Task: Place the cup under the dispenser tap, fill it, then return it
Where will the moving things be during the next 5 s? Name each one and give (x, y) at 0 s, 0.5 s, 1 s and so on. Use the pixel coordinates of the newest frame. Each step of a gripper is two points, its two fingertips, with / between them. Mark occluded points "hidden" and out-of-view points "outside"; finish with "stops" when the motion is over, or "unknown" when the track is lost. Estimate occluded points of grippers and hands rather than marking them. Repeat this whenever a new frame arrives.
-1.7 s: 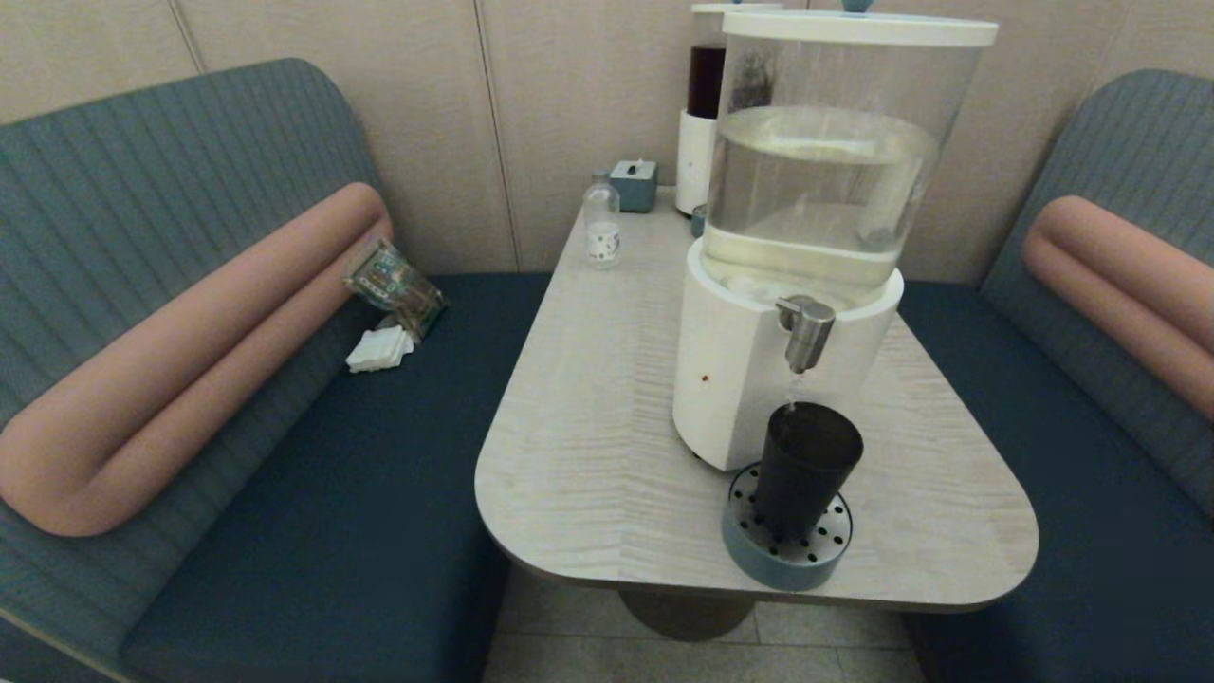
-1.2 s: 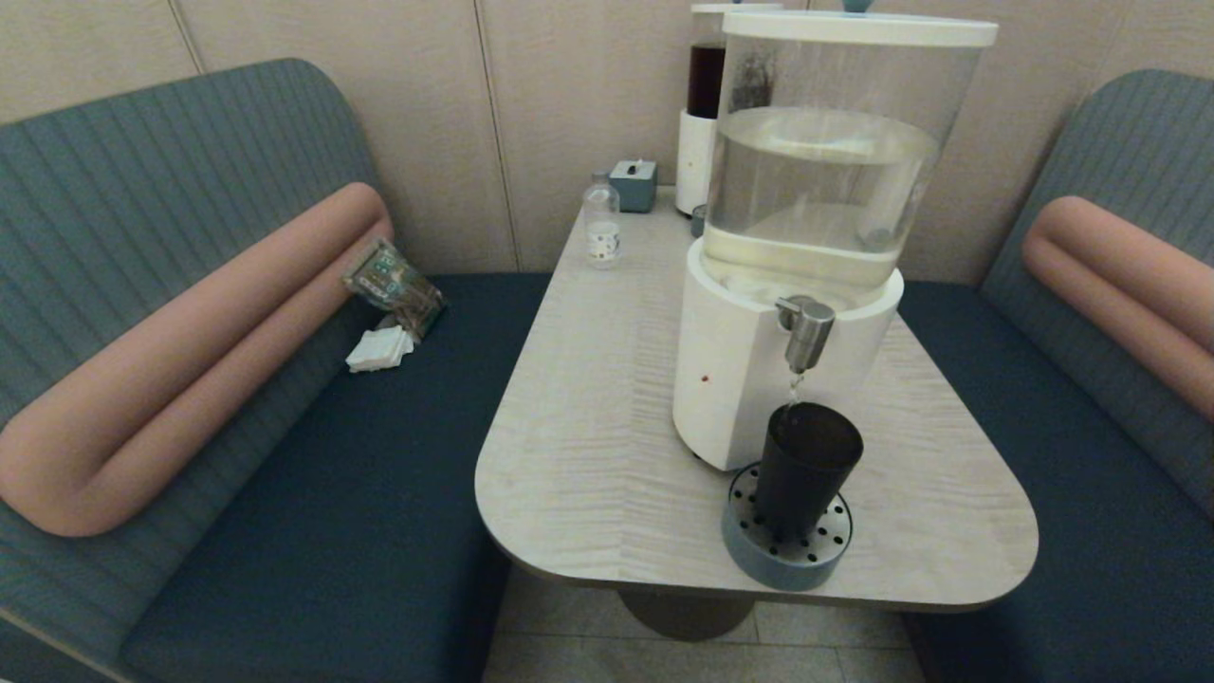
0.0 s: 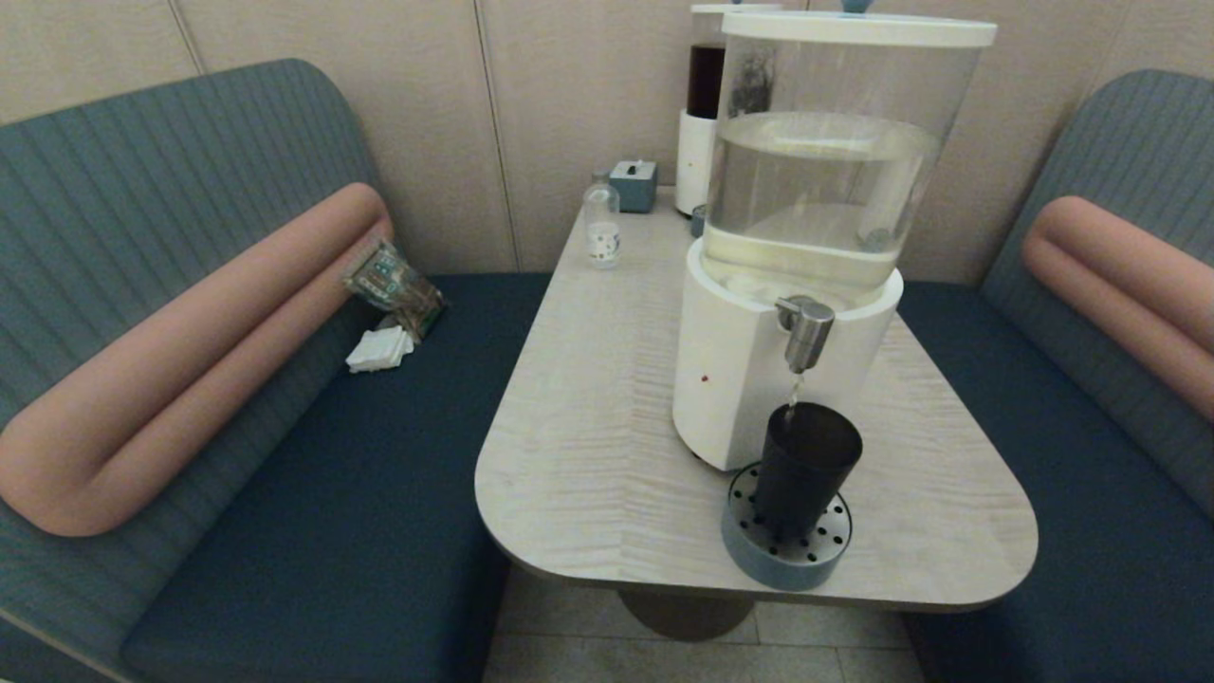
left gripper: outside outside (417, 148)/(423, 163) (529, 232)/(528, 246) (634, 271)/(632, 284) (714, 271)/(714, 283) (754, 277)/(754, 289) (768, 292)/(768, 304) (773, 301)/(773, 312) (778, 300)/(778, 312) (783, 299)/(784, 310)

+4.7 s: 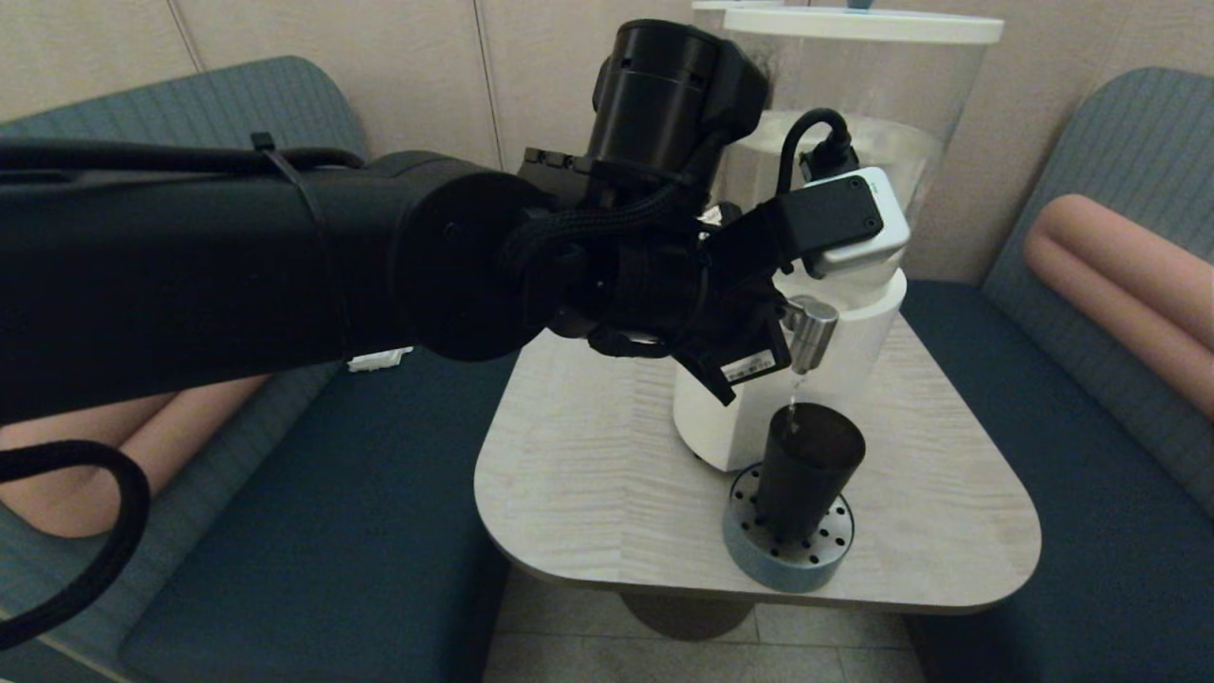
metal dispenser tap with lever: (808, 328) (812, 328) (815, 327) (820, 327) (835, 331) (835, 334) (835, 334) (835, 334) (838, 334) (847, 332) (857, 336)
left gripper: (780, 300)/(780, 311) (785, 298)/(786, 310) (791, 297)/(792, 308) (798, 297)/(800, 308) (817, 301)/(818, 312) (802, 327)/(802, 338) (792, 320)/(794, 331) (801, 303)/(803, 314) (812, 300)/(814, 311) (826, 298)/(828, 309) (836, 302)/(838, 313)

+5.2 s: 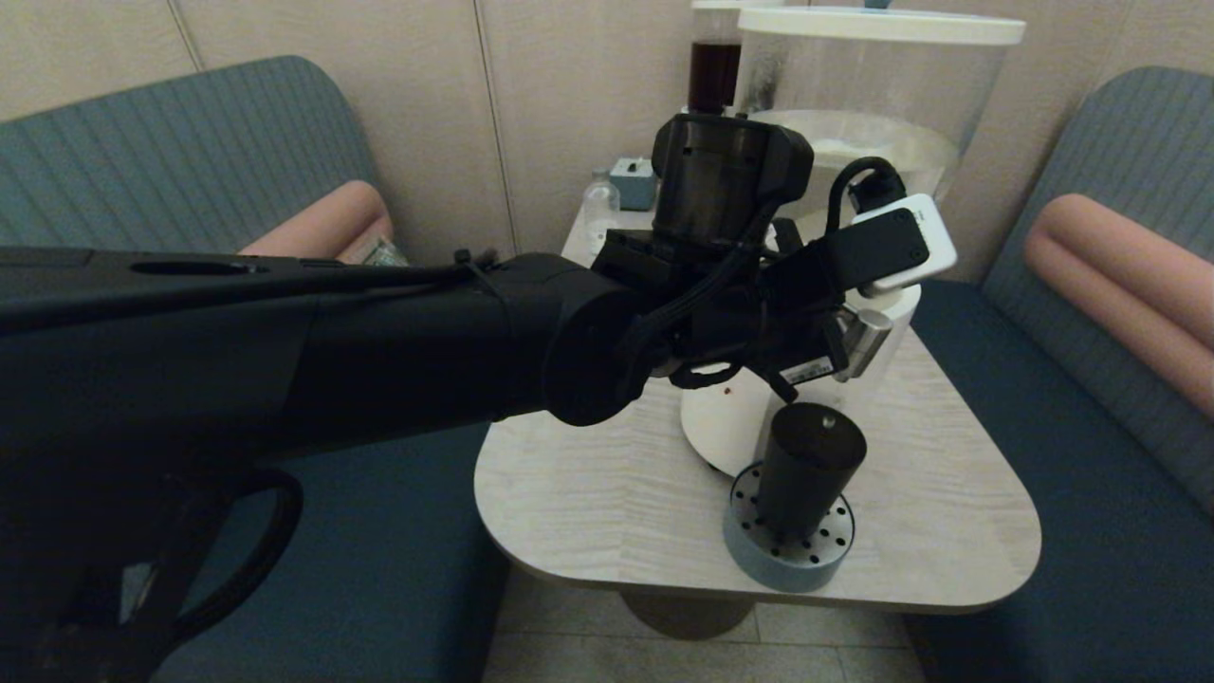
left gripper: (840, 304)/(842, 315) (799, 330)/(799, 342) (801, 318)/(802, 329) (806, 303)/(808, 314) (817, 303)/(819, 314) (828, 303)/(830, 315) (835, 304)/(837, 315) (847, 301)/(849, 313) (855, 303)/(857, 314) (857, 305)/(858, 317) (857, 295)/(859, 307)

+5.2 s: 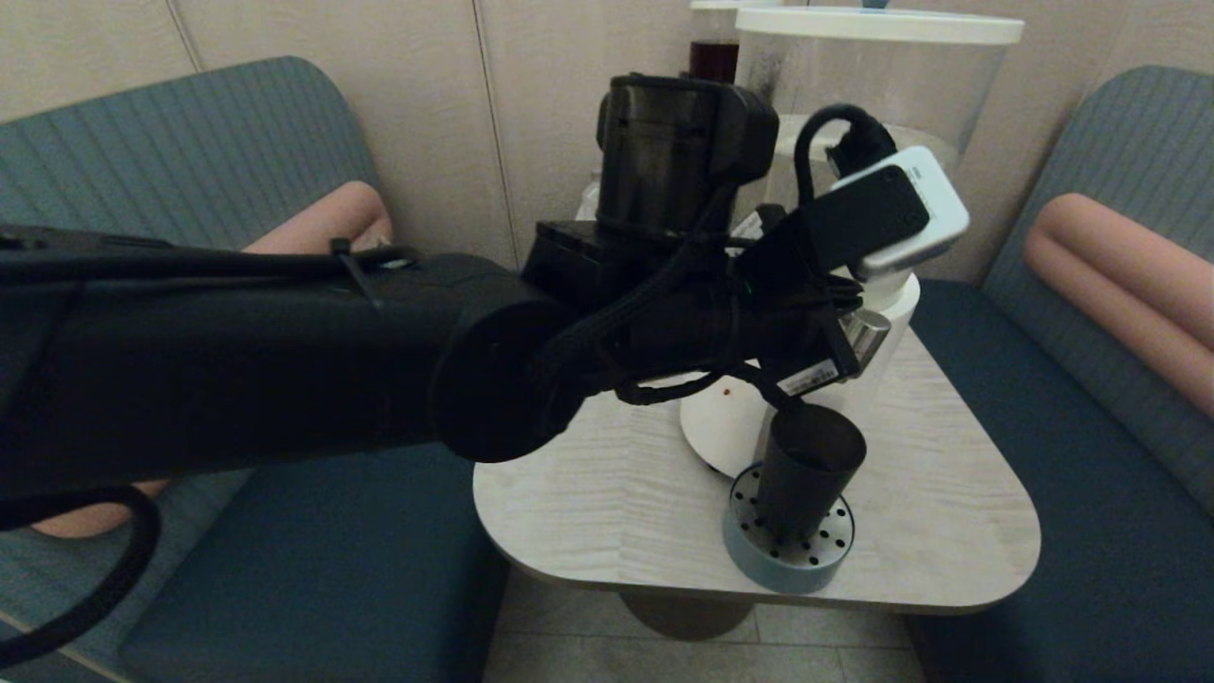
left gripper: (857, 286)/(859, 300) (749, 117)/(753, 131) (519, 156)/(528, 170) (450, 293)/(458, 309) (554, 414)/(562, 430) (612, 412)/(638, 450) (636, 400)/(687, 469) (686, 416)/(746, 504) (738, 436)/(802, 534) (751, 433)/(811, 529) (760, 431)/(818, 526)

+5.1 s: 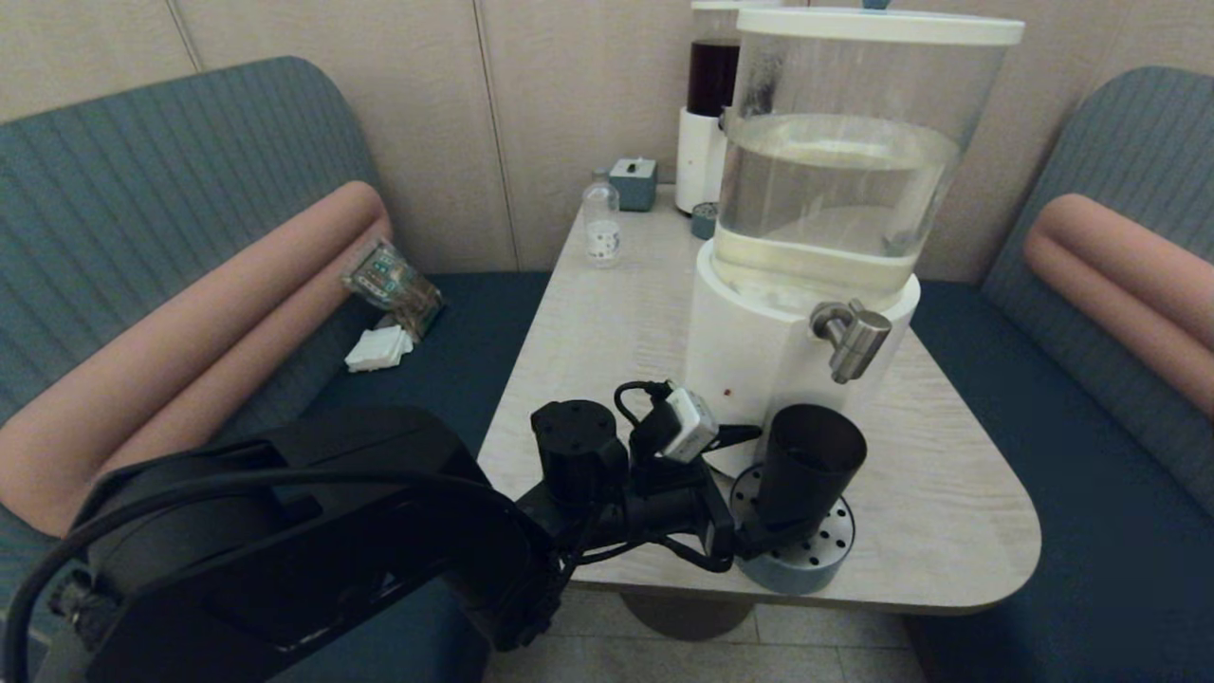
black cup: (806, 469) (806, 469) (808, 469) (810, 475) (811, 487) (794, 490) (707, 448) (574, 364) (550, 355) (554, 378) (556, 381)
left gripper: (763, 431)/(819, 526) (787, 441)/(842, 532) (805, 447)/(862, 538) (815, 455)/(866, 540) (818, 471)/(857, 539) (802, 479)/(834, 535) (720, 438)/(750, 489) (591, 351)/(619, 388) (556, 343)/(584, 372) (559, 368)/(588, 391) (551, 367)/(591, 396)

